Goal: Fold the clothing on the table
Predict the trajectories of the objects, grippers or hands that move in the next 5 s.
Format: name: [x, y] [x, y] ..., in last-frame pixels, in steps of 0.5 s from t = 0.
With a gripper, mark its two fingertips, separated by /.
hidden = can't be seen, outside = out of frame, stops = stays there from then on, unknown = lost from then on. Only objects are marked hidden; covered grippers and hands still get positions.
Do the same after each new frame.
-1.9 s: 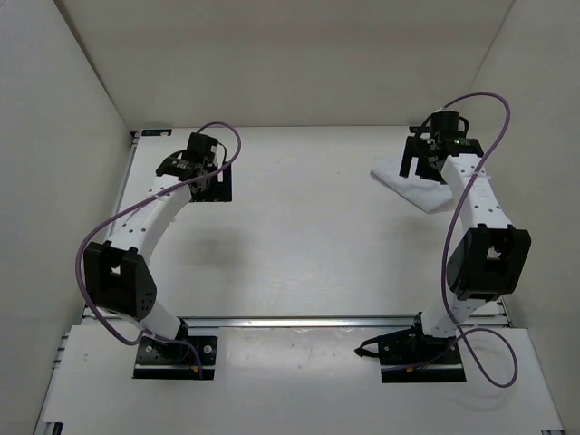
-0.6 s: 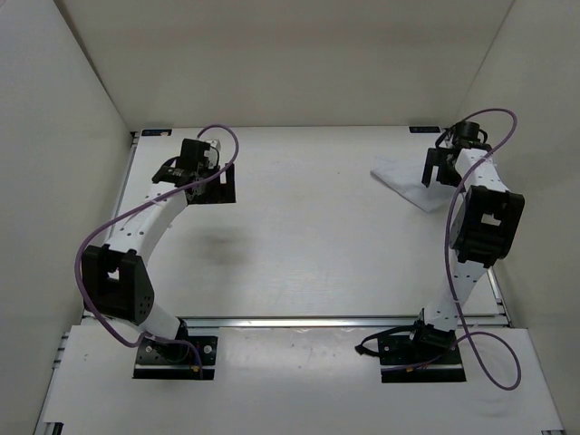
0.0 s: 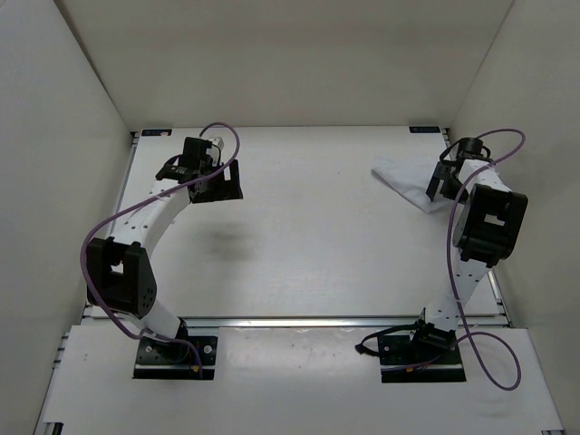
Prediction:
white cloth garment: [418, 182] [412, 179] [404, 146] [361, 157] [303, 209] [302, 223] [302, 227] [302, 227] [306, 221] [321, 200] [332, 214]
robot's left gripper: [214, 198]/[243, 195] [215, 198]/[243, 195] [216, 196]/[245, 193] [215, 185]/[244, 181] [215, 184]/[244, 180] [225, 206]/[253, 203] [214, 208]/[242, 204] [213, 211]/[241, 206] [210, 210]/[239, 206] [216, 209]/[244, 206] [243, 220]/[269, 220]
robot's right gripper: [434, 200]/[462, 209] [438, 181]/[450, 186] [434, 172]/[434, 172] [359, 94]/[359, 94] [335, 223]/[354, 223] [314, 205]/[334, 200] [291, 227]/[311, 219] [290, 215]/[307, 209] [300, 215]/[300, 215] [369, 176]/[377, 177] [368, 223]/[394, 228]

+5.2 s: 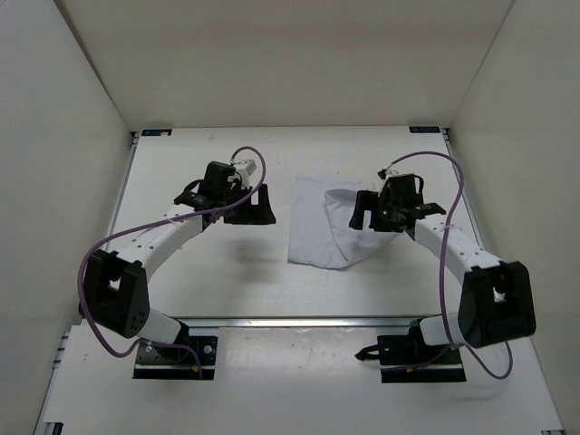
white cloth garment: [337, 222] [337, 222] [337, 222] [337, 222] [337, 211] [336, 166] [353, 190] [300, 207] [287, 215] [313, 232] [326, 221]
robot's left gripper: [250, 218]/[276, 219] [241, 216]/[266, 215] [237, 219]/[263, 217] [235, 217]/[261, 216] [237, 217]/[263, 215] [246, 189]/[271, 187] [241, 189]/[265, 187] [233, 200]/[257, 196] [241, 200]/[266, 197] [258, 221]/[283, 220] [264, 227]/[286, 227]
robot's right gripper: [352, 225]/[376, 227] [349, 210]/[367, 211] [352, 223]/[369, 223] [358, 223]/[363, 223] [364, 206]/[364, 206] [377, 91]/[377, 91] [319, 192]/[319, 192] [278, 167]/[278, 167] [355, 227]/[355, 227] [367, 202]/[367, 202] [367, 190]/[385, 193]

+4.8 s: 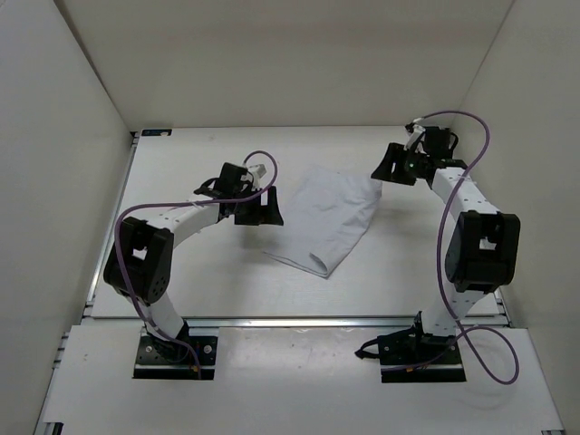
white cloth garment: [325, 220] [326, 222] [326, 222] [327, 222] [329, 223] [332, 226] [333, 226] [333, 227] [332, 228] [323, 228] [304, 221]
robot's left gripper: [259, 223]/[283, 223] [268, 232]/[286, 232] [274, 241]/[274, 241] [270, 248]/[270, 248] [268, 246]/[268, 246] [268, 245]/[268, 245] [275, 237]/[275, 237] [277, 249]/[277, 249] [275, 248]/[275, 248] [267, 251]/[267, 251] [258, 261]/[259, 261]
robot's right gripper: [373, 177]/[384, 179] [332, 208]/[350, 206] [309, 231]/[310, 231] [305, 245]/[305, 245] [331, 254]/[331, 254] [376, 271]/[379, 271] [349, 247]/[349, 247] [351, 271]/[351, 271] [371, 275]/[373, 276] [365, 259]/[365, 259] [344, 231]/[344, 231]

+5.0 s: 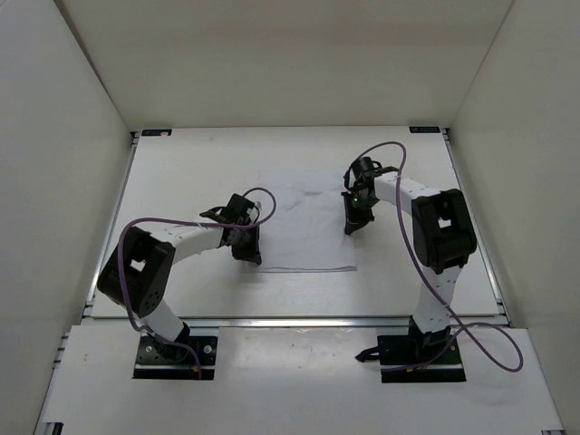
white cloth garment: [304, 221] [295, 215] [295, 215] [295, 215] [295, 215] [295, 217] [295, 228] [295, 222] [298, 204] stops
robot's left gripper: [259, 261]/[259, 261] [248, 241]/[253, 241] [235, 250]/[252, 247] [231, 256]/[246, 252] [234, 262]/[247, 257] [244, 260]/[244, 260] [241, 268]/[241, 268] [241, 257]/[241, 257] [249, 181]/[249, 181] [249, 187]/[249, 187] [221, 191]/[246, 182]
robot's right gripper: [346, 233]/[346, 233] [340, 214]/[346, 213] [343, 263]/[358, 263] [339, 250]/[353, 251] [342, 252]/[350, 253] [345, 253]/[345, 253] [349, 262]/[349, 262] [347, 252]/[347, 252] [341, 172]/[341, 172] [338, 175]/[339, 175] [335, 176]/[348, 176]

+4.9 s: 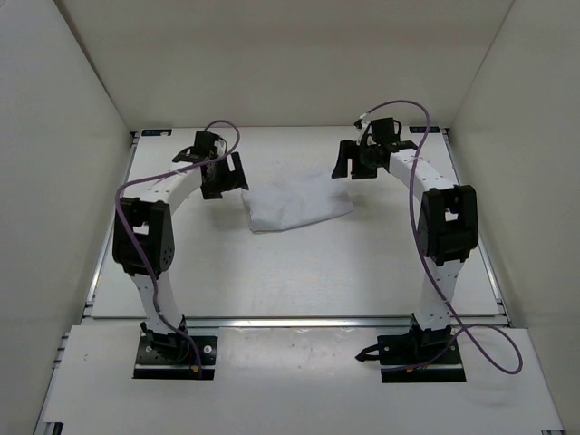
robot's left gripper: [223, 196]/[248, 188] [276, 210]/[276, 210] [245, 225]/[245, 225] [267, 185]/[267, 185] [273, 221]/[273, 221] [256, 220]/[256, 220] [267, 189]/[267, 189] [278, 197]/[278, 197] [273, 200]/[273, 200] [274, 201]/[274, 201] [297, 206]/[297, 206]
robot's right gripper: [333, 177]/[349, 178] [330, 185]/[330, 185] [336, 207]/[336, 207] [331, 199]/[331, 199] [312, 197]/[312, 197] [327, 194]/[327, 194] [335, 186]/[345, 189] [342, 208]/[354, 211] [338, 207]/[347, 211] [340, 213]/[340, 213] [326, 181]/[326, 181]

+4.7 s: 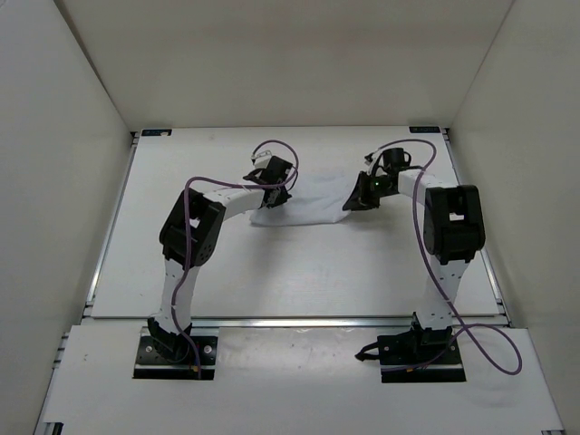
white cloth garment: [301, 197] [296, 201] [291, 206] [292, 208] [290, 210] [284, 211] [281, 211] stops
robot's left gripper: [280, 202]/[280, 202] [303, 210]/[303, 210] [292, 212]/[292, 212] [268, 195]/[268, 195] [258, 220]/[258, 220] [259, 226]/[259, 226] [258, 227]/[258, 227] [243, 217]/[244, 216] [269, 208]/[269, 208] [254, 235]/[254, 235] [273, 206]/[273, 206]
robot's right gripper: [343, 209]/[343, 209] [304, 186]/[304, 186] [286, 210]/[286, 210] [291, 210]/[291, 210] [278, 207]/[278, 207] [261, 214]/[261, 214] [253, 213]/[262, 212] [284, 196]/[284, 196] [295, 216]/[295, 216] [297, 219]/[297, 219] [295, 212]/[295, 212]

